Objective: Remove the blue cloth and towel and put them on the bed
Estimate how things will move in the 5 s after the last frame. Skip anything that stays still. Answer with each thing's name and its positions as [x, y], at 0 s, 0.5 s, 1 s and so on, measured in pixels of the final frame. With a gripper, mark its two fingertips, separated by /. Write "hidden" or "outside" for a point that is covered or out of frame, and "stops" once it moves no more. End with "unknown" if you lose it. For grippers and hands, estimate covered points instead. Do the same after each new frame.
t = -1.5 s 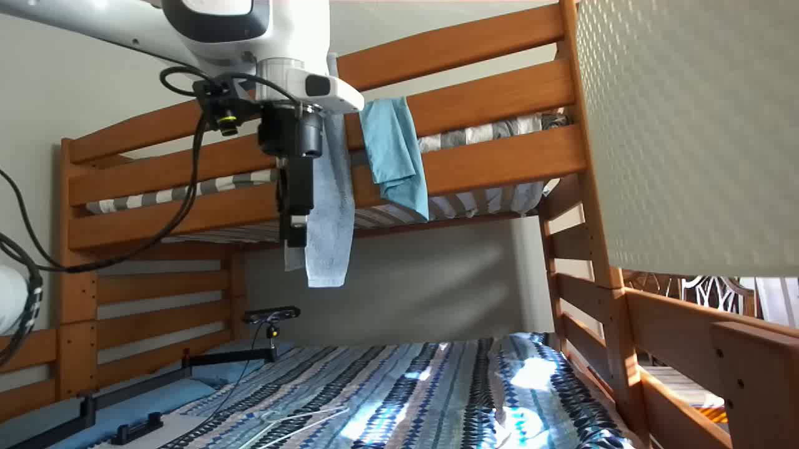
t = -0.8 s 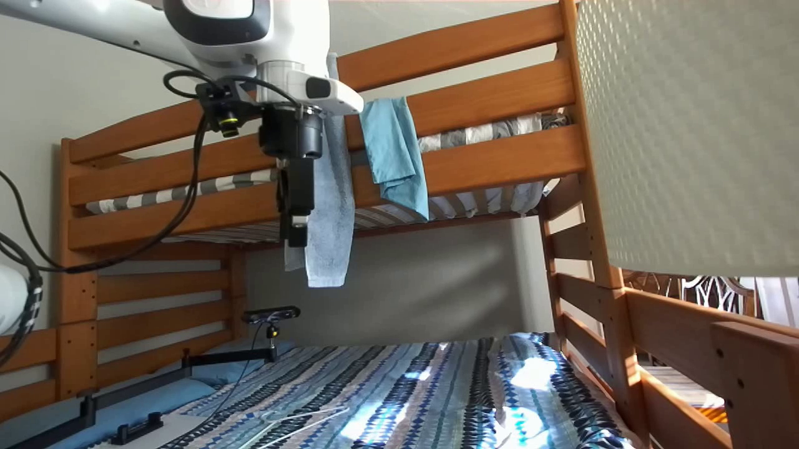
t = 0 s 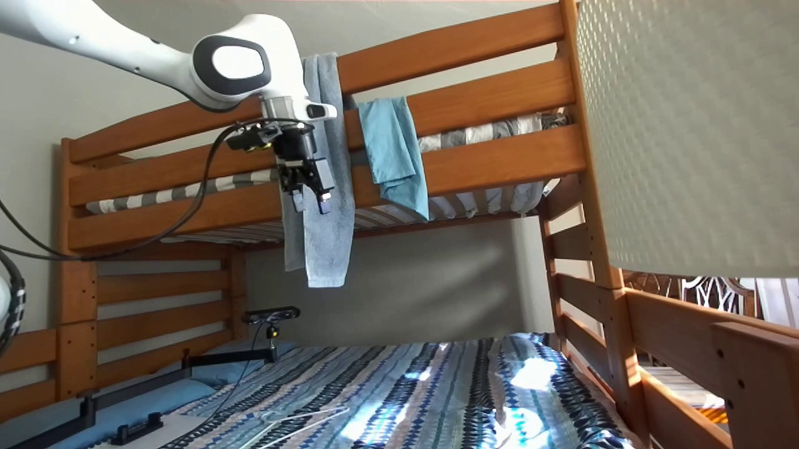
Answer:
light blue cloth: [395, 152] [395, 152] [395, 152] [395, 152] [395, 152] [395, 152] [396, 152] [401, 153] [407, 151] [411, 147] [424, 151]
gripper: [327, 211]/[305, 210] [351, 170]/[327, 173] [367, 150]/[342, 153] [377, 152]/[352, 156] [377, 150]/[352, 154] [380, 142]/[357, 149] [385, 145]/[375, 149] [386, 147]/[386, 147] [410, 124]/[409, 124] [438, 107]/[437, 107] [457, 121]/[456, 121]

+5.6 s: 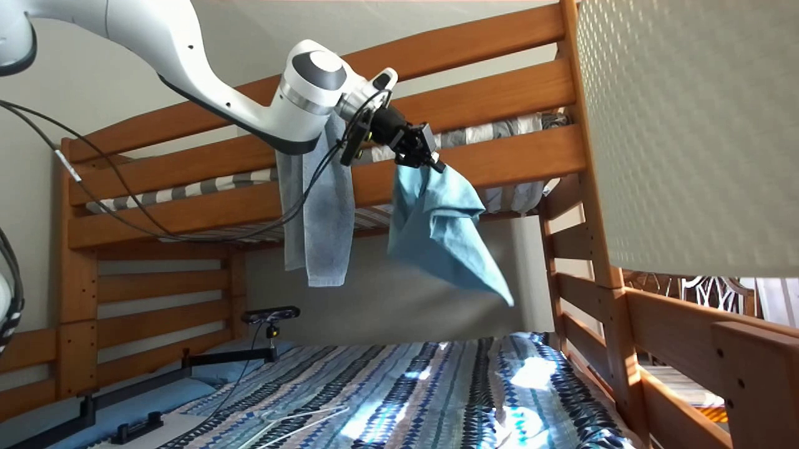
light blue cloth: [442, 229] [413, 293] [385, 357] [370, 368] [371, 370] [399, 388] [444, 404] [459, 411] [460, 424] [467, 429] hidden
gripper: [444, 170]/[444, 170] [420, 203]/[420, 203] [374, 230]/[374, 230] [361, 251]/[360, 251] [366, 253]/[366, 254] [406, 298]/[405, 298] [457, 322]/[456, 322] [458, 363]/[458, 363] [456, 395]/[456, 395] [455, 381]/[444, 381] [445, 334]/[423, 336]

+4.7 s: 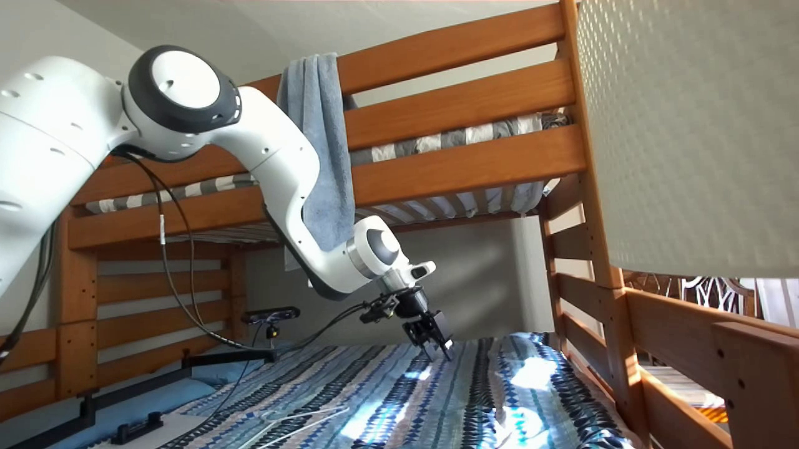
gripper: [452, 357]/[437, 358] [429, 318]/[405, 317] [407, 288]/[381, 283] [394, 259]/[366, 256] [379, 229]/[350, 229] [350, 202]/[322, 201] [334, 181]/[306, 181] [326, 170]/[299, 170] [318, 168]/[291, 169] [319, 167]/[294, 169] [318, 174]/[307, 175]

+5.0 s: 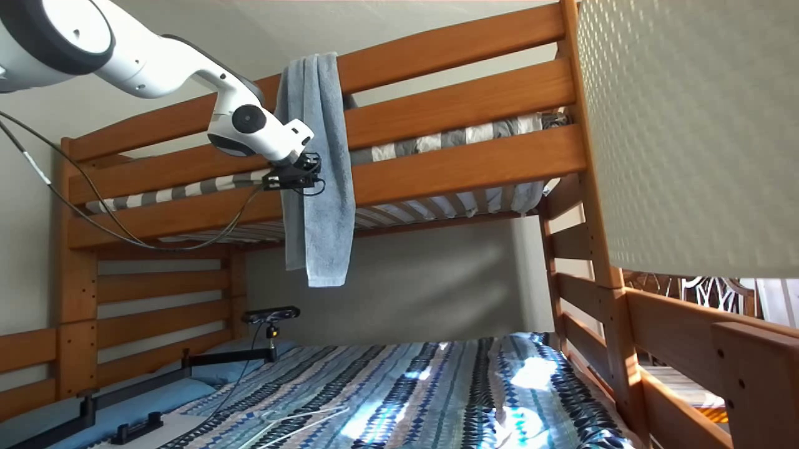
grey towel: [316, 171] [316, 172] [320, 174] [334, 186] [360, 219] [422, 345] [453, 399] [452, 420] [442, 427] [432, 430] [433, 430]
gripper: [318, 174]/[307, 175] [316, 181]/[315, 181] [332, 182]/[331, 182] [392, 175]/[391, 175] [445, 205]/[445, 206] [474, 247]/[473, 247] [496, 293]/[495, 294] [486, 338]/[485, 338] [479, 391]/[478, 391] [482, 426]/[475, 426] [472, 385]/[448, 389]

